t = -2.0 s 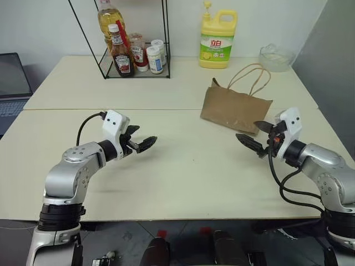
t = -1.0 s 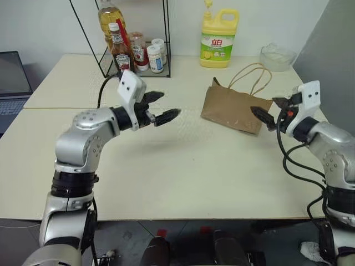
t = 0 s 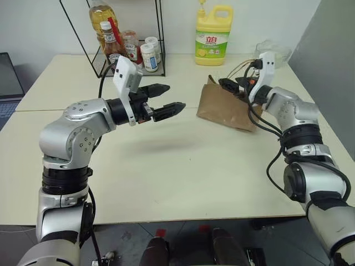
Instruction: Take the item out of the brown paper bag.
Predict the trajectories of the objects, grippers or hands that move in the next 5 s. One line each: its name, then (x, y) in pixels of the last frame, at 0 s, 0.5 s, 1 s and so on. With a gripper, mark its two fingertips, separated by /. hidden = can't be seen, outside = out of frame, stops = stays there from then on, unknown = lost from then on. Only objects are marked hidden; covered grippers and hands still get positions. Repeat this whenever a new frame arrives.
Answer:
brown paper bag: (231, 106) (229, 106) (218, 104) (192, 107) (157, 120) (165, 124) (169, 124) (168, 125) (171, 125) (175, 126) (177, 132)
left gripper: (170, 87)/(186, 104) (166, 86)/(183, 103) (159, 93)/(176, 110) (145, 110)/(164, 125) (134, 123)/(155, 136) (127, 117)/(150, 131) (123, 114)/(145, 127) (128, 108)/(149, 122) (114, 76)/(136, 92) (142, 84)/(156, 103) (154, 120)/(159, 143)
right gripper: (235, 79)/(219, 81) (221, 77)/(215, 78) (209, 72)/(207, 74) (177, 71)/(175, 73) (138, 83)/(136, 85) (148, 89)/(146, 91) (160, 93)/(149, 103) (186, 90)/(175, 105) (220, 94)/(208, 110) (230, 111)/(216, 127) (240, 111)/(225, 126)

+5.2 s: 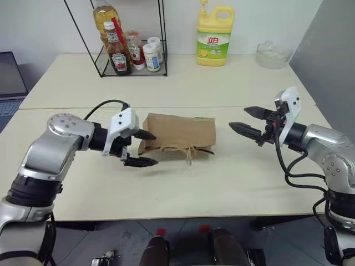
brown paper bag: (177, 134) (177, 149) (177, 157) (177, 157) (177, 157) (177, 157) (177, 156) (178, 152) (180, 146) (180, 142) (180, 142)
left gripper: (156, 138)/(159, 162) (154, 148)/(152, 175) (164, 153)/(158, 183) (178, 159)/(168, 189) (178, 164)/(165, 193) (178, 169)/(164, 196) (183, 171)/(176, 186) (189, 160)/(188, 165) (193, 141)/(193, 144) (195, 137)/(195, 140) (196, 137)/(195, 139)
right gripper: (243, 109)/(229, 124) (247, 117)/(233, 134) (245, 139)/(235, 159) (236, 162)/(233, 186) (234, 163)/(231, 188) (235, 163)/(231, 187) (237, 164)/(233, 187) (237, 169)/(233, 193) (221, 168)/(219, 197) (191, 163)/(191, 197) (179, 164)/(177, 195)

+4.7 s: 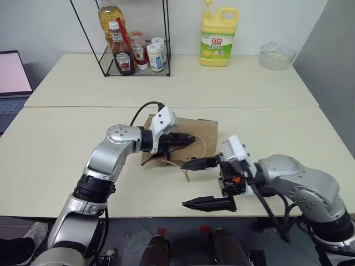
brown paper bag: (180, 142) (180, 141) (179, 140) (179, 138) (180, 137) (181, 141) (181, 140) (181, 138) (181, 136) (181, 137) (185, 135)
left gripper: (196, 137)/(195, 140) (196, 136)/(195, 139) (195, 133)/(194, 136) (194, 123)/(194, 126) (195, 112)/(195, 114) (199, 115)/(199, 117) (202, 113)/(201, 115) (200, 105)/(200, 108) (200, 98)/(199, 100) (201, 94)/(201, 97) (205, 88)/(206, 91)
right gripper: (180, 167)/(182, 203) (177, 162)/(174, 189) (174, 168)/(173, 179) (178, 175)/(178, 178) (183, 169)/(183, 172) (191, 173)/(191, 176) (196, 174)/(197, 176) (197, 169)/(197, 172) (197, 168)/(197, 171) (197, 173)/(197, 176) (199, 174)/(199, 177)

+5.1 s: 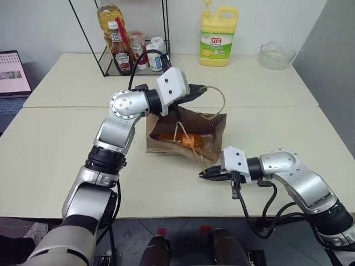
brown paper bag: (186, 135) (185, 139) (182, 142) (180, 142) (183, 142) (185, 143) (184, 139) (183, 137) (182, 136) (183, 134) (185, 144)
orange soda bottle: (182, 140) (179, 141) (177, 144) (177, 144) (178, 145) (179, 146) (178, 144) (178, 143) (177, 142) (178, 142) (178, 146)
left gripper: (206, 86)/(207, 89) (207, 96)/(207, 99) (204, 104)/(204, 106) (209, 103)/(209, 105) (203, 88)/(203, 91) (203, 82)/(204, 84) stops
right gripper: (199, 174)/(199, 177) (196, 175)/(196, 178) (196, 176)/(196, 179) (192, 175)/(192, 177) (199, 183)/(199, 186) (203, 184)/(203, 187) (210, 171)/(209, 195) (216, 132)/(210, 155) (192, 128)/(181, 150) (187, 130)/(178, 145) (187, 135)/(183, 159)

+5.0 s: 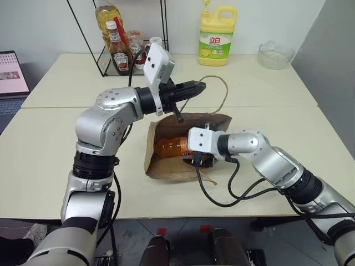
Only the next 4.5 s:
brown paper bag: (185, 144) (185, 143) (185, 142) (185, 139) (187, 140) (184, 134) (184, 134) (184, 134) (183, 133) (182, 132)
orange soda bottle: (178, 146) (179, 145) (179, 144) (180, 140) (184, 136) (191, 137) (241, 98) (255, 126) (257, 132) (257, 132)
left gripper: (205, 84)/(206, 86) (204, 84)/(205, 87) (202, 85)/(203, 87) (201, 85)/(202, 88) (199, 85)/(199, 88) (190, 80)/(191, 83) (189, 83)/(189, 85) (189, 86)/(190, 89) (174, 83)/(181, 88) (151, 78)/(168, 85)
right gripper: (187, 135)/(183, 159) (185, 134)/(182, 157) (183, 133)/(180, 155) (184, 131)/(182, 152) (192, 125)/(190, 149) (201, 121)/(200, 152) (251, 86)/(236, 115) (262, 120)/(252, 137) (268, 121)/(251, 138) (272, 113)/(249, 126)

